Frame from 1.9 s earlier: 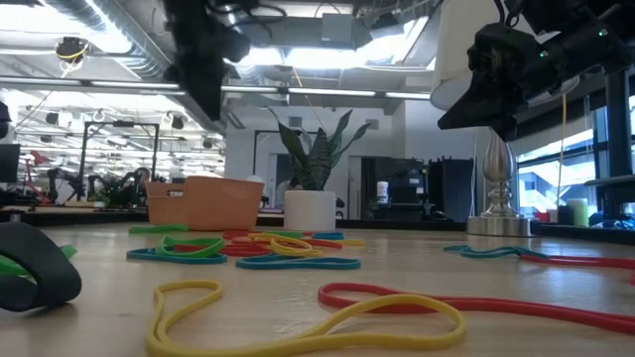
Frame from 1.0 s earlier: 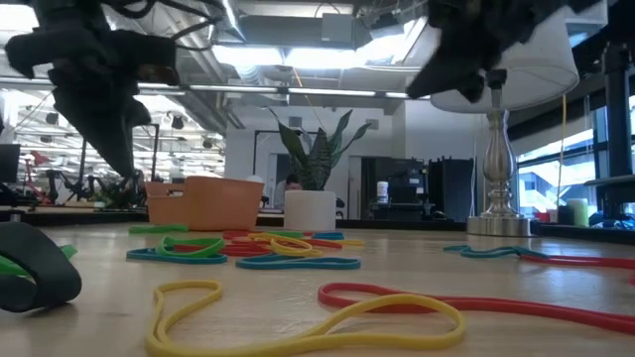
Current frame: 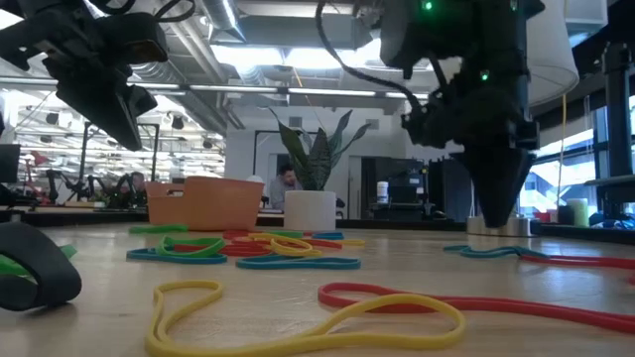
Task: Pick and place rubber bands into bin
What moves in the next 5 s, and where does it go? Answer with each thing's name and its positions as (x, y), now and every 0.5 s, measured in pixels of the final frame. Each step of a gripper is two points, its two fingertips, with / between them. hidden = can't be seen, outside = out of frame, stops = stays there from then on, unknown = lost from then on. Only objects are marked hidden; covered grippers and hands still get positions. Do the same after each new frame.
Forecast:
blue rubber band: (495, 252) (493, 252) (467, 233) (378, 152) (277, 107) (237, 122) (218, 128) (209, 137) hidden hidden hidden
robot's left gripper: (137, 150)/(137, 150) (137, 148)/(137, 148) (138, 148)/(138, 148) (142, 149)/(142, 149) (155, 145)/(155, 145) (156, 146)/(156, 146) (157, 146)/(157, 146) (157, 146)/(157, 146) (156, 147)/(155, 147) (153, 147)/(153, 147) (131, 144)/(131, 144)
robot's right gripper: (494, 231)/(500, 228) (530, 265)/(534, 259) (481, 216)/(481, 216) (349, 90)/(349, 90) (267, 69)/(267, 69) (232, 93)/(233, 93) (202, 89)/(203, 90) (209, 104)/(210, 104) (210, 110)/(218, 114) (222, 89)/(223, 90) (232, 102)/(232, 103)

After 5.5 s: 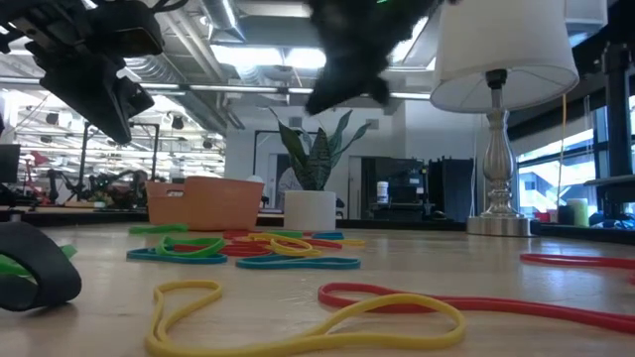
robot's left gripper: (126, 143)/(125, 143) (126, 127)/(126, 127) (48, 142)/(42, 138) outside outside (180, 122)/(180, 122) (200, 174)/(200, 174) (200, 209)/(201, 209) (197, 195)/(199, 196) (205, 130)/(205, 130) (193, 104)/(193, 104)
robot's right gripper: (308, 113)/(308, 114) (451, 124)/(451, 124) (503, 111)/(503, 111) (502, 102)/(502, 103) (502, 101)/(501, 102) (489, 102)/(489, 103) (472, 108)/(472, 108) (470, 110)/(470, 111) (470, 110)/(470, 111) (470, 110)/(470, 111) (449, 71)/(449, 71)

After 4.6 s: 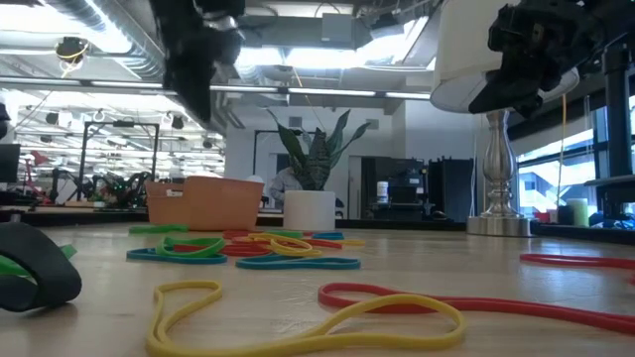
blue rubber band: (298, 262) (298, 262) (298, 262) (298, 262) (298, 262) (298, 262) (298, 262) (298, 262) (298, 262) (299, 261) (281, 184)
robot's left gripper: (207, 121)/(207, 121) (185, 102)/(185, 101) (98, 164)/(98, 164) (51, 182)/(51, 182) (64, 174)/(64, 174) stops
robot's right gripper: (470, 110)/(470, 111) (448, 59)/(448, 59) (405, 17)/(405, 17) (373, 92)/(373, 93) (353, 167)/(353, 167) (334, 239)/(334, 239) (334, 273)/(334, 272) (319, 201)/(320, 201) (326, 270)/(327, 266) (331, 249)/(331, 249) (301, 88)/(301, 88)

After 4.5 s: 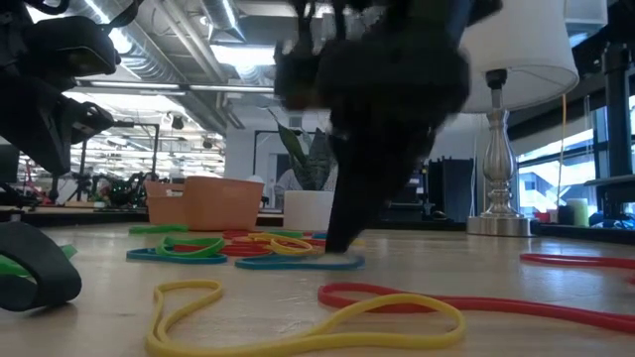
blue rubber band: (299, 261) (281, 184) (264, 106) (249, 85) (226, 111) (207, 147) hidden hidden hidden hidden hidden
robot's left gripper: (61, 174)/(61, 174) (61, 174)/(61, 173) (74, 173)/(74, 173) (106, 172)/(106, 172) (124, 175)/(124, 175) (125, 175)/(125, 175) (123, 176)/(123, 175) (91, 179)/(91, 179) (91, 171)/(91, 171) (124, 136)/(124, 136) (21, 150)/(21, 149)
robot's right gripper: (331, 249)/(331, 249) (301, 88)/(301, 88) (266, 21)/(266, 21) (253, 35)/(253, 35) (220, 73)/(220, 73) (209, 117)/(214, 118) (221, 114)/(226, 116) (218, 113)/(218, 114) (297, 163)/(297, 163) (461, 156)/(461, 156) (524, 144)/(524, 144)

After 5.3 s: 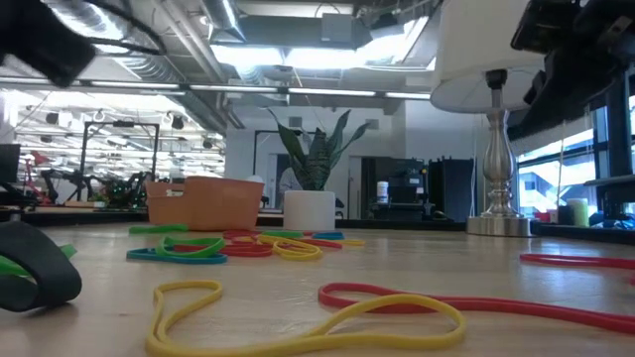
robot's left gripper: outside outside outside outside outside outside outside outside outside outside (165, 100)/(165, 100)
robot's right gripper: (524, 129)/(524, 130) (521, 125)/(521, 126) (522, 126)/(521, 126) (520, 126)/(520, 126) (520, 125)/(519, 126) (520, 125)/(519, 126) (519, 125)/(519, 125) (520, 125)/(519, 125) (520, 125)/(520, 125) (513, 119)/(512, 119) (488, 117)/(488, 117)

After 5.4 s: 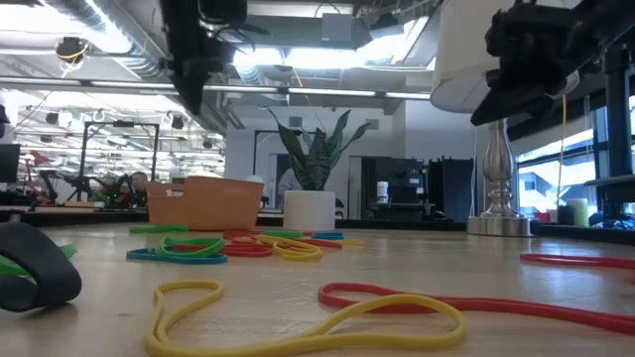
red rubber band: (580, 261) (580, 261) (580, 261) (580, 261) (580, 261) (580, 261) (580, 261) (580, 261) (580, 261) (577, 259) (443, 167)
robot's left gripper: (196, 115)/(196, 115) (191, 153)/(191, 153) (196, 188)/(196, 188) (197, 186)/(202, 186) (219, 135)/(219, 135) (231, 125)/(231, 125) (188, 165)/(188, 165) (155, 146)/(155, 146) (148, 139)/(148, 139) (156, 134)/(156, 134) (232, 82)/(232, 74)
robot's right gripper: (472, 123)/(472, 123) (453, 115)/(454, 116) (451, 118)/(451, 119) (451, 118)/(451, 119) (451, 118)/(451, 119) (452, 118)/(452, 118) (486, 137)/(486, 137) (543, 179)/(543, 179) (555, 263)/(558, 259) (536, 248)/(536, 248) (434, 118)/(434, 118)

